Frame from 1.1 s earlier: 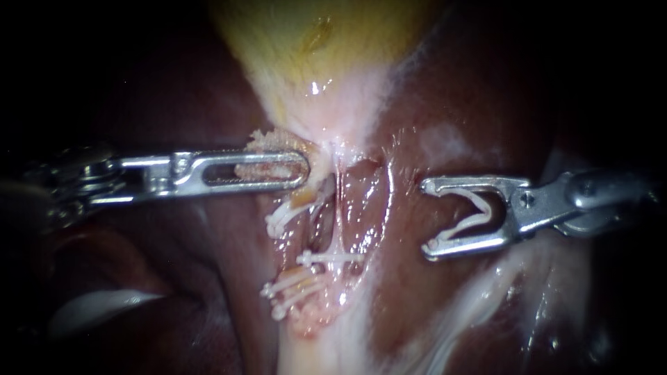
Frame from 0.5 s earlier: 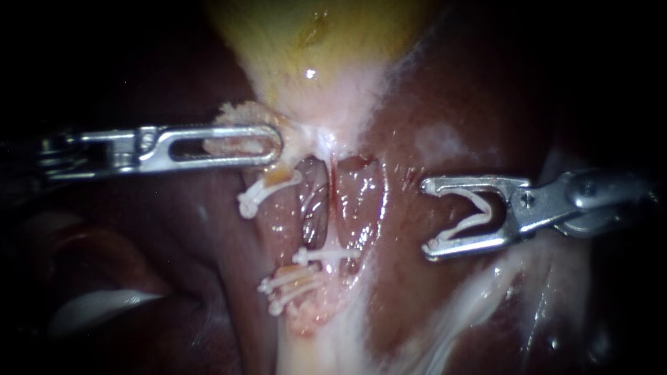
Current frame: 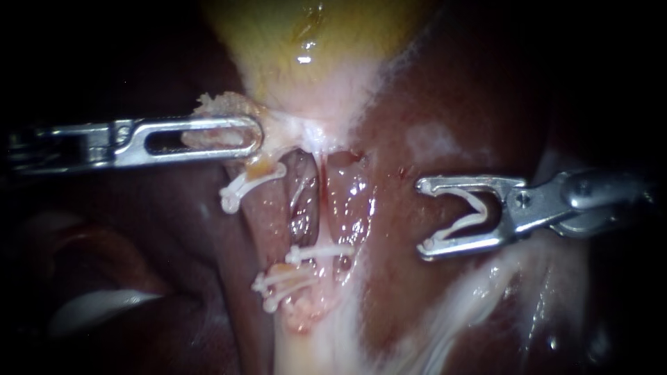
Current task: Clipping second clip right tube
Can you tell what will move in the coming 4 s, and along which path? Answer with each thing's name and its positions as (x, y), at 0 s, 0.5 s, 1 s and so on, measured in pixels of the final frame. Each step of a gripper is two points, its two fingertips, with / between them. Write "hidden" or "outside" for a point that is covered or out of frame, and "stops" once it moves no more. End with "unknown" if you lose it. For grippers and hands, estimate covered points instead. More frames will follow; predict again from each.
white V-shaped surgical clip: (457, 215) (404, 218) (359, 222) (325, 235) (321, 244) (325, 248) (323, 253) (314, 258) (308, 261)
right gripper: (418, 184)/(420, 252) (373, 192)/(364, 252) (332, 198)/(322, 250) (301, 214)/(290, 262) (293, 222)/(285, 272) (295, 226)/(291, 277) (292, 236)/(290, 278) (283, 249)/(283, 275) (277, 256)/(278, 273)

